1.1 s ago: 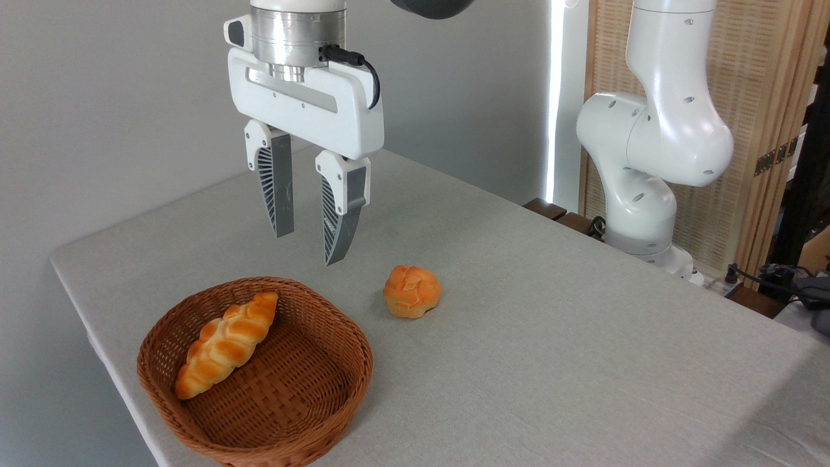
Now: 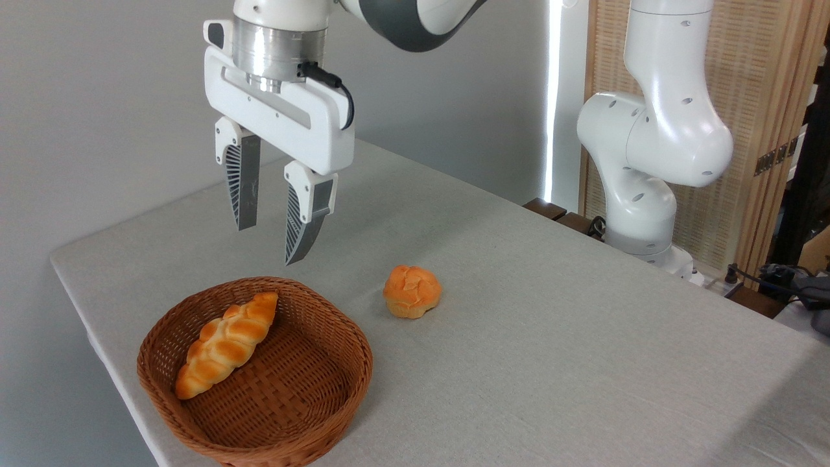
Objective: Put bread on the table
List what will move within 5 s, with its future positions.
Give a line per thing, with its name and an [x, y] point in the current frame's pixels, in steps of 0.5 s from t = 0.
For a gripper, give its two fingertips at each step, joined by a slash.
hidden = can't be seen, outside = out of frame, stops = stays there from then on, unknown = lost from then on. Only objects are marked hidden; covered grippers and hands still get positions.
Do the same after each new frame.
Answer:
braided bread loaf: [227, 344] [227, 344] [227, 344] [227, 344] [227, 344] [227, 344] [226, 346] [221, 341] [212, 331] [232, 307] [292, 261]
robot gripper: [240, 230]/[287, 265] [226, 260]/[275, 293] [213, 288]/[264, 319] [205, 306]/[255, 335] [207, 314]/[255, 343] [215, 327]/[258, 356] [218, 329]/[254, 353] [215, 323]/[246, 344] [207, 313]/[236, 333] [226, 288]/[254, 307] [285, 243]/[313, 259]

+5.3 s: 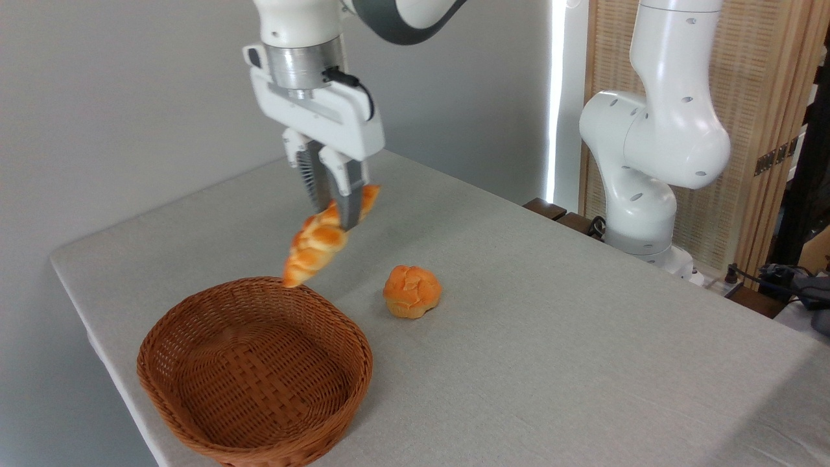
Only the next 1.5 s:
braided bread loaf: [328, 233] [364, 221] [376, 269] [376, 269]
robot gripper: [320, 215]/[348, 231] [357, 204]/[380, 221] [337, 217]/[371, 240] [309, 215]/[344, 241]

